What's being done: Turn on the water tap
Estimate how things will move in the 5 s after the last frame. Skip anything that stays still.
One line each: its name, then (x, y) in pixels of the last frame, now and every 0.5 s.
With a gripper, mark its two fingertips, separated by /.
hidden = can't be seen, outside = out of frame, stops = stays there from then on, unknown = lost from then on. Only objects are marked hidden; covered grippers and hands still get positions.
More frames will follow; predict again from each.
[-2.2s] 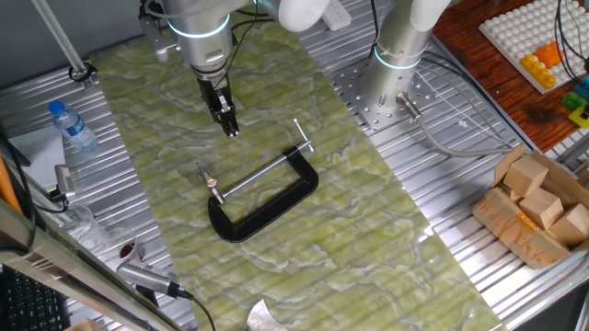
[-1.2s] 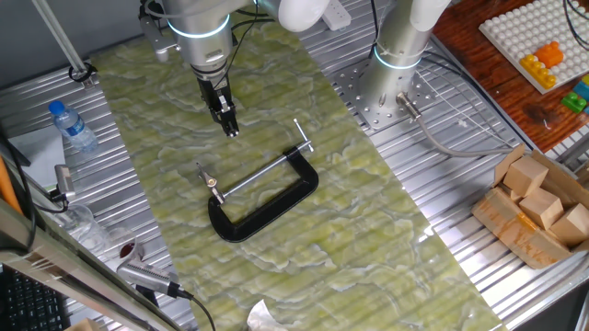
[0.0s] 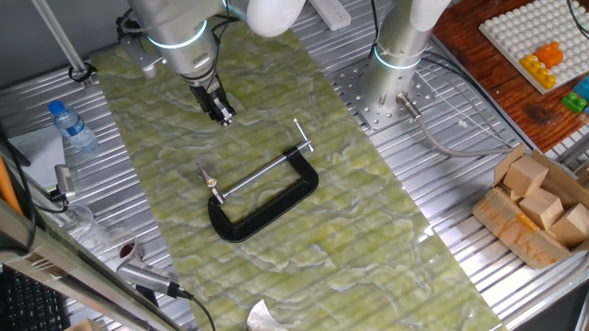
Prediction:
gripper: (231, 126)/(224, 119) (227, 124)/(227, 124) (224, 137)/(224, 137) (222, 150)/(222, 150) (212, 159)/(212, 159) (206, 167)/(206, 167) (201, 174)/(201, 174) (200, 177)/(200, 177) (199, 181)/(199, 181) stops

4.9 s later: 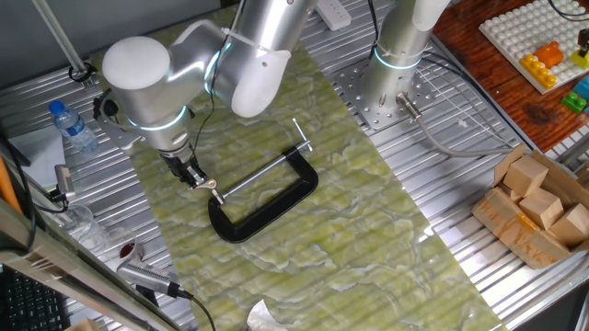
gripper: (197, 183)/(197, 183) (191, 181)/(191, 181) (192, 185)/(192, 185) (194, 191)/(194, 191) (195, 191)/(195, 191) (194, 194)/(194, 194) (196, 195)/(196, 195) (194, 194)/(194, 194) (183, 185)/(183, 185) (180, 173)/(180, 173) (186, 155)/(186, 155)

